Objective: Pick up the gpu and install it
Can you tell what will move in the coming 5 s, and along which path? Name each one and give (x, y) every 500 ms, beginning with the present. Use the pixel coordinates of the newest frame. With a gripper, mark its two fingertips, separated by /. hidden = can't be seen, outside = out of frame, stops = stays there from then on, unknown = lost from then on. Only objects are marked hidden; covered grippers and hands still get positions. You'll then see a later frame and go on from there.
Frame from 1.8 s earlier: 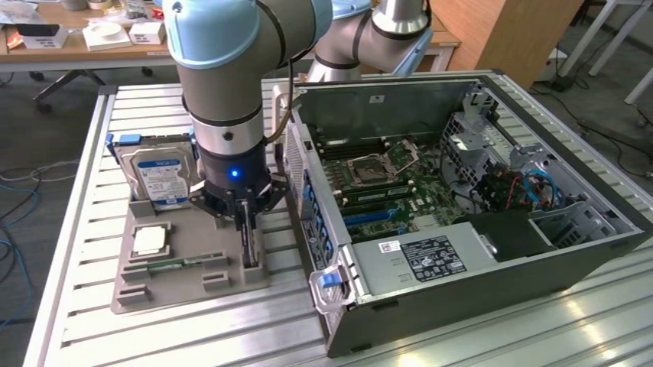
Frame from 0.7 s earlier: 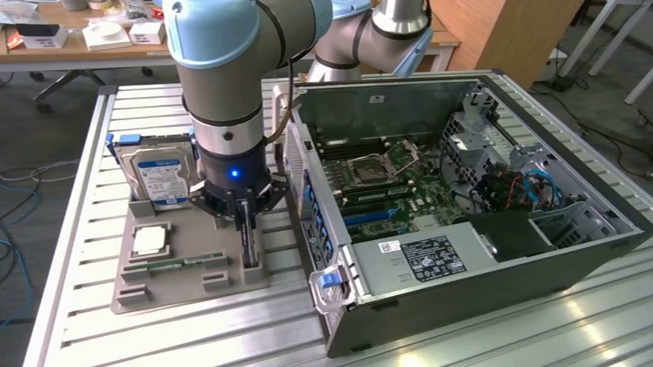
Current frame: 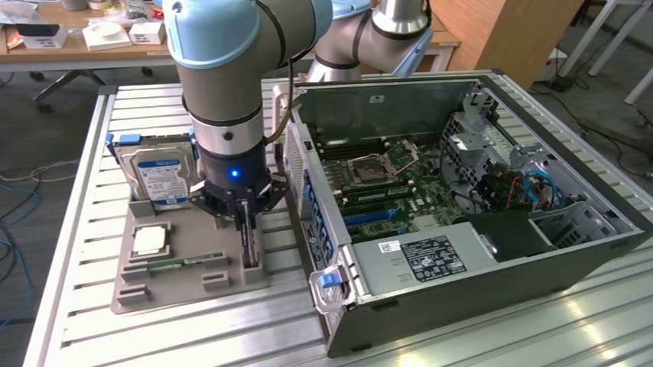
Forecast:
black graphics card: (248, 231) (248, 231) (248, 231) (248, 229) (247, 224) (246, 218) (245, 211) (244, 205) (244, 199) (243, 194) (243, 189)
black two-finger robot gripper: (239, 230)/(254, 228) (239, 230)/(254, 228) (239, 229)/(254, 227) (239, 227)/(254, 225) (238, 222)/(254, 220) (236, 216)/(253, 214) (235, 210)/(252, 208) (234, 204)/(251, 201) (233, 198)/(251, 196) (233, 193)/(250, 191) (232, 188)/(250, 186)

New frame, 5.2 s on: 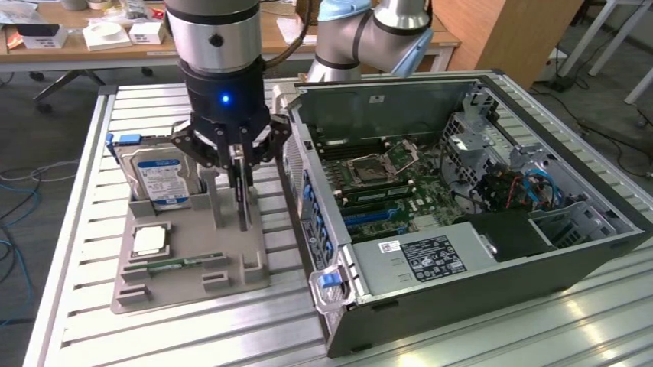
black graphics card: (243, 188) (242, 183) (242, 178) (241, 173) (241, 168) (241, 165) (240, 163) stops
black two-finger robot gripper: (232, 187)/(250, 185) (231, 182)/(250, 180) (231, 178)/(249, 176) (230, 174)/(249, 172) (230, 169)/(249, 167) (229, 166)/(249, 164) (229, 164)/(248, 162) stops

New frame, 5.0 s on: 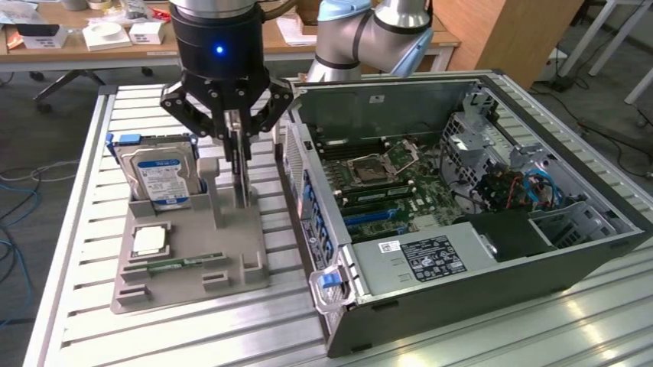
black graphics card: (240, 159) (239, 152) (238, 143) (237, 136) (237, 131) (237, 131) (238, 131) (245, 129) (254, 127) (264, 125) (274, 123)
black two-finger robot gripper: (229, 160)/(248, 158) (228, 153)/(248, 151) (227, 144)/(247, 142) (226, 137)/(247, 135) (225, 131)/(246, 129) (226, 131)/(246, 129) (227, 131)/(248, 129) (234, 130)/(254, 128) (243, 129)/(262, 127) (253, 127)/(272, 125) (263, 125)/(283, 123)

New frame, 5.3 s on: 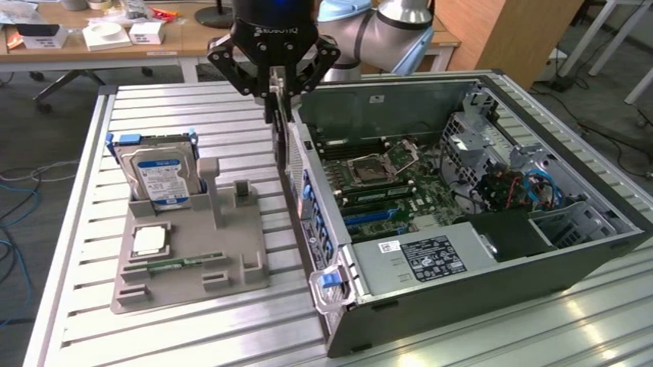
black graphics card: (281, 121) (291, 120) (303, 118) (314, 116) (324, 115) (335, 112) (346, 110) (356, 109) (366, 107) (376, 105) (385, 104)
black two-finger robot gripper: (269, 123)/(289, 121) (281, 121)/(299, 119) (292, 119)/(310, 117) (303, 117)/(321, 115) (314, 115)/(332, 113) (325, 112)/(343, 110) (336, 110)/(354, 108) (346, 108)/(364, 106) (356, 106)/(373, 104) (365, 105)/(382, 103) (374, 103)/(391, 101)

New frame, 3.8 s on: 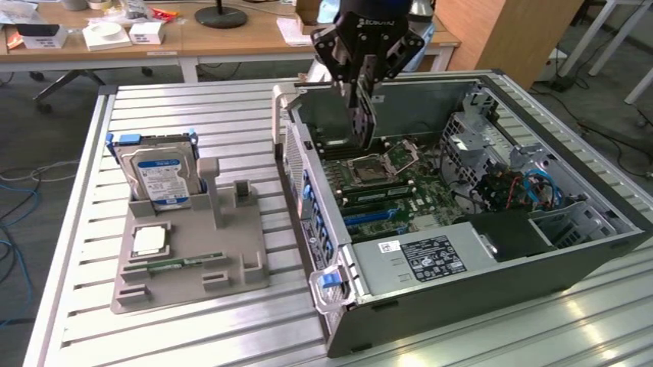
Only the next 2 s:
black graphics card: (362, 108) (372, 106) (382, 104) (391, 102) (399, 101)
black two-finger robot gripper: (352, 107)/(369, 105) (361, 105)/(378, 103) (370, 104)/(388, 102) (379, 102)/(397, 100) (387, 101)/(404, 99)

